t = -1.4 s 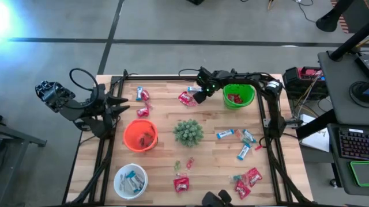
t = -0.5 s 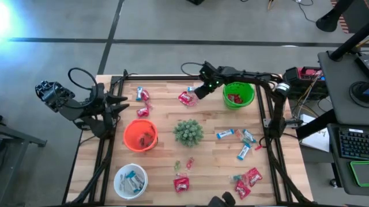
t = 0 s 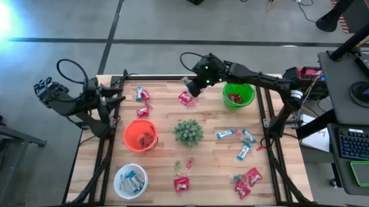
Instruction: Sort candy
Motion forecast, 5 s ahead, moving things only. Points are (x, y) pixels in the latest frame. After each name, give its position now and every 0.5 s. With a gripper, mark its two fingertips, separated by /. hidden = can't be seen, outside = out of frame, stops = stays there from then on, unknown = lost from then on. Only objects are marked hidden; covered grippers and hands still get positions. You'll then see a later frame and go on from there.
small green wrapped candy: (186, 81) (173, 89) (160, 98) (154, 102) (154, 103) (154, 104) (155, 105) (153, 111) (138, 136) (125, 161) (124, 173)
robot's left gripper: (124, 90)/(127, 97) (126, 92)/(128, 97) (136, 100)/(139, 106) (146, 102)/(149, 108) (155, 101)/(158, 107) (157, 100)/(158, 103) (158, 103)/(158, 103) (156, 107)/(156, 107) (140, 143)/(140, 143) (123, 165)/(123, 165) (126, 177)/(126, 177)
robot's right gripper: (188, 85)/(188, 85) (170, 92)/(170, 92) (160, 104)/(160, 104) (159, 106)/(159, 105) (159, 108)/(159, 108) (159, 108)/(159, 108) (159, 108)/(159, 108) (162, 111)/(163, 105) (182, 107)/(183, 100) (190, 96)/(193, 91) (190, 95)/(194, 90)

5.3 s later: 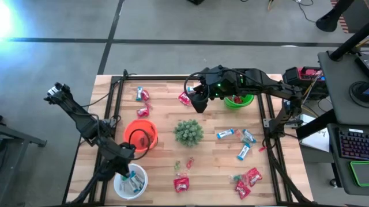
small green wrapped candy: (126, 177) (130, 152) (132, 136) (131, 132) (135, 127) (136, 135) (142, 141) stops
robot's left gripper: (128, 178)/(128, 178) (136, 145)/(136, 145) (134, 135)/(134, 135) (133, 131)/(133, 131) (136, 126)/(136, 126) (135, 130)/(136, 131) (135, 129)/(136, 133) (137, 122)/(138, 126) (135, 119)/(136, 124) (134, 118)/(135, 123) (135, 116)/(136, 121)
robot's right gripper: (190, 95)/(194, 90) (190, 95)/(194, 90) (198, 94)/(202, 89) (209, 78)/(214, 73) (222, 58)/(227, 53) (228, 50)/(233, 46) (233, 57)/(238, 54) (227, 73)/(232, 71) (218, 96)/(223, 93) (217, 126)/(222, 123) (230, 149)/(236, 146)

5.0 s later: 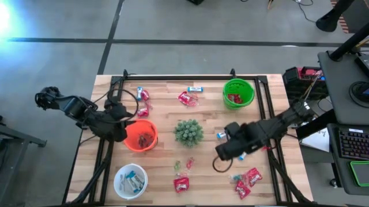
blue and white candy bar: (244, 152) hidden hidden hidden hidden hidden hidden hidden hidden hidden (221, 137)
robot's left gripper: (135, 116)/(136, 121) (130, 104)/(132, 109) (123, 100)/(125, 105) (118, 97)/(119, 101) (115, 95)/(116, 99) (116, 95)/(117, 100) (117, 96)/(118, 100) (118, 96)/(119, 100) (118, 95)/(119, 100) (119, 95)/(119, 99) (122, 96)/(123, 103)
robot's right gripper: (230, 149)/(236, 146) (238, 153)/(245, 152) (238, 152)/(245, 153) (235, 151)/(243, 152) (232, 146)/(240, 149) (238, 148)/(245, 151) (240, 149)/(248, 152) (241, 149)/(248, 152) (243, 151)/(245, 152) (236, 154)/(236, 154) (216, 132)/(216, 132)

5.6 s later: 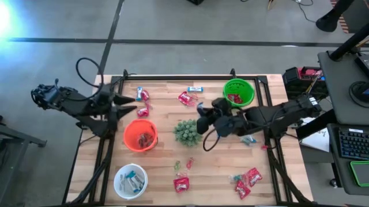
blue and white candy bar: (201, 112) (192, 106) (183, 101) (179, 99) (179, 99) (179, 99) (176, 101) (158, 119) (133, 147) (117, 167) (117, 174)
robot's left gripper: (137, 100)/(138, 106) (149, 106)/(151, 112) (161, 100)/(164, 105) (174, 100)/(176, 106) (180, 97)/(182, 103) (183, 102)/(183, 103) (183, 103)/(183, 104) (160, 122)/(160, 122) (132, 152)/(131, 152) (114, 172)/(114, 173) (113, 175)/(110, 178)
robot's right gripper: (198, 109)/(198, 109) (187, 97)/(187, 97) (180, 95)/(180, 95) (177, 95)/(177, 95) (176, 95)/(176, 95) (176, 96)/(176, 95) (174, 100)/(176, 97) (178, 98)/(181, 92) (184, 88)/(189, 83) (185, 84)/(190, 80) (186, 83)/(190, 79)

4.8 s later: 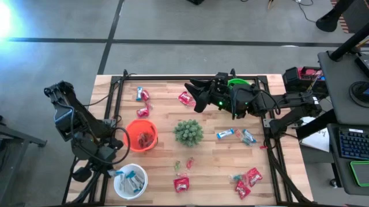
blue and white candy bar: (115, 173) (120, 177) (131, 188) stops
robot's left gripper: (112, 176)/(111, 177) (114, 174)/(109, 180) (118, 162)/(114, 168) (122, 141)/(119, 148) (134, 122)/(134, 128) (140, 103)/(142, 109) stops
robot's right gripper: (185, 84)/(190, 80) (186, 83)/(190, 79) (185, 79)/(190, 76) (180, 71)/(186, 68) (183, 67)/(187, 64) (185, 78)/(189, 75) (184, 85)/(188, 81) (187, 90)/(192, 87) (189, 94)/(194, 91) (191, 98)/(196, 95) (194, 101)/(199, 98)

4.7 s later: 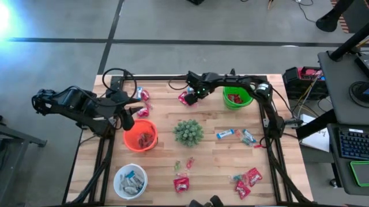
small pink wrapped candy: hidden hidden hidden hidden (186, 88) (175, 92) (164, 98) (161, 101) (162, 102) (163, 102) (161, 105)
robot's left gripper: (140, 101)/(143, 106) (140, 101)/(142, 106) (140, 101)/(142, 106) (140, 101)/(142, 106) (140, 100)/(142, 105) (143, 102)/(145, 107) (143, 98)/(145, 103) (155, 99)/(157, 105) (161, 98)/(164, 104) (164, 102)/(165, 103) (163, 103)/(163, 103)
robot's right gripper: (193, 100)/(198, 97) (196, 99)/(198, 98) (197, 98)/(197, 98) (195, 94)/(195, 94) (190, 90)/(190, 90) (176, 98)/(176, 98) (163, 105)/(163, 105) (162, 105)/(162, 105) (162, 111)/(162, 111) stops

